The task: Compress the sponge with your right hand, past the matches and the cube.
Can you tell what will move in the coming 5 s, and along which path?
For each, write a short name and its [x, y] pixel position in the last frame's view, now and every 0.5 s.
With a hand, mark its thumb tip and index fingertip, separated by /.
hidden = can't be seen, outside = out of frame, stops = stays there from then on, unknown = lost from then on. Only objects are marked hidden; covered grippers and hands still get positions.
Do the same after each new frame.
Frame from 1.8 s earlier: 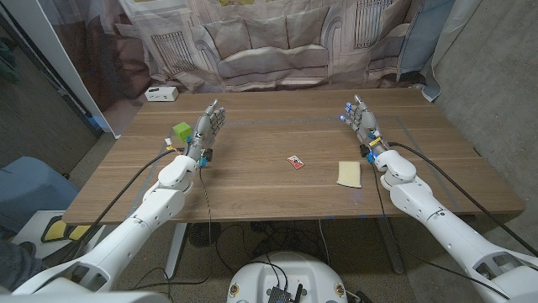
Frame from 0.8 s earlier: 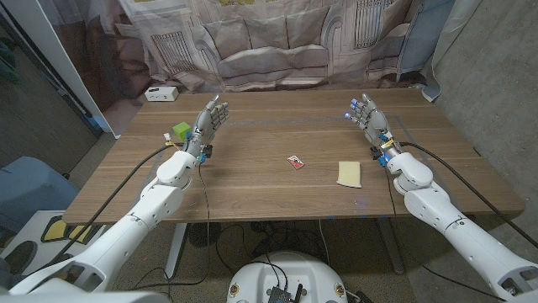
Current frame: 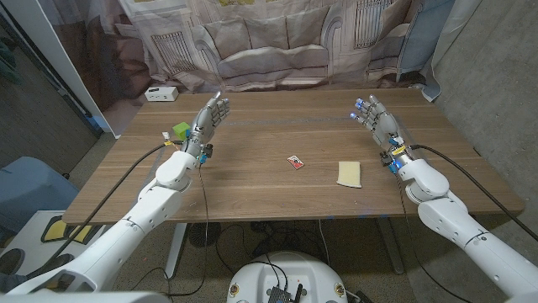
left robot hand: [219, 93]/[227, 100] [217, 91]/[225, 98] [218, 90]/[226, 97] [220, 88]/[228, 95] [222, 87]/[230, 93] [224, 86]/[232, 92] stops
right robot hand: [371, 97]/[358, 101] [373, 97]/[360, 100] [376, 100]/[362, 103] [379, 106]/[367, 107] [381, 112]/[370, 111] [382, 118]/[372, 116] [381, 123]/[374, 119] [376, 129]/[374, 120] [371, 135]/[374, 122] [367, 140]/[374, 121] [364, 144]/[373, 120]

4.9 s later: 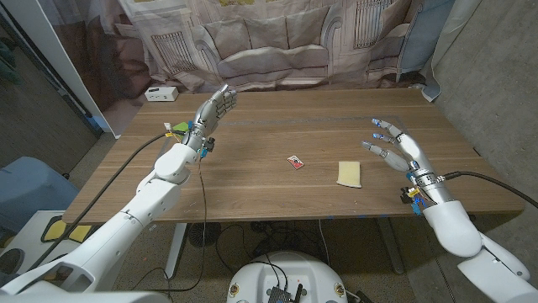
right robot hand: [364, 144]/[373, 120] [365, 146]/[373, 121] [365, 148]/[372, 121] [364, 150]/[371, 122] [363, 152]/[368, 123] [362, 155]/[365, 126] [360, 157]/[362, 128] [359, 160]/[359, 131] [356, 162]/[357, 134] [354, 165]/[355, 136] [350, 168]/[352, 139]

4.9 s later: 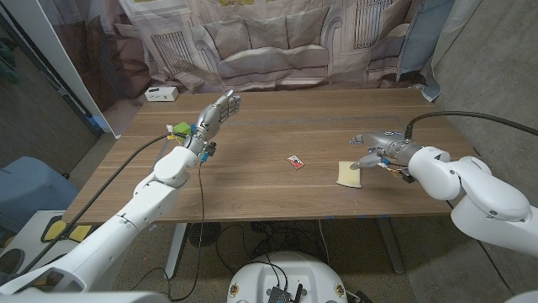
right robot hand: [351, 167]/[353, 139] [348, 170]/[351, 142] [347, 172]/[350, 144] [346, 173]/[349, 147] [347, 176]/[350, 151] [346, 178]/[349, 153] [346, 180]/[348, 156] [346, 181]/[349, 159] stops

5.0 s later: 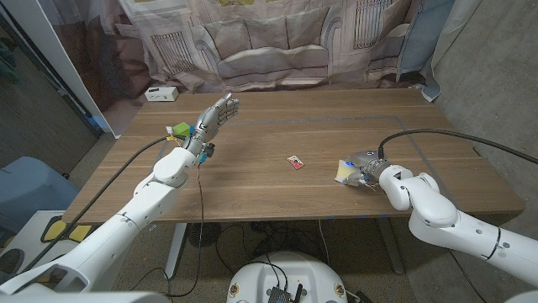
pale yellow sponge: [348, 173] [349, 174] [350, 174] [350, 171] [351, 163] [353, 155] [354, 147] [353, 143] [354, 139] stops
right robot hand: [342, 181]/[346, 162] [343, 179]/[348, 162] [343, 178]/[350, 162] [343, 174]/[351, 158] [344, 166]/[352, 151] [345, 158]/[354, 143] [346, 151]/[355, 136] [346, 146]/[354, 134] [351, 142]/[354, 132] stops

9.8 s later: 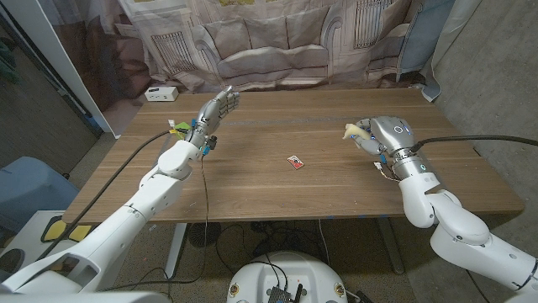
pale yellow sponge: [356, 134] [357, 134] [358, 136] [359, 138] [358, 140] [358, 144] [358, 148] [357, 154] [356, 158] [354, 162] [354, 166]
right robot hand: [351, 136]/[356, 125] [351, 137]/[358, 125] [351, 139]/[360, 126] [352, 140]/[361, 127] [351, 143]/[360, 129] [351, 146]/[359, 133] [350, 151]/[359, 136] [350, 155]/[358, 141] [349, 160]/[357, 146] [348, 164]/[356, 150] [348, 168]/[355, 154]

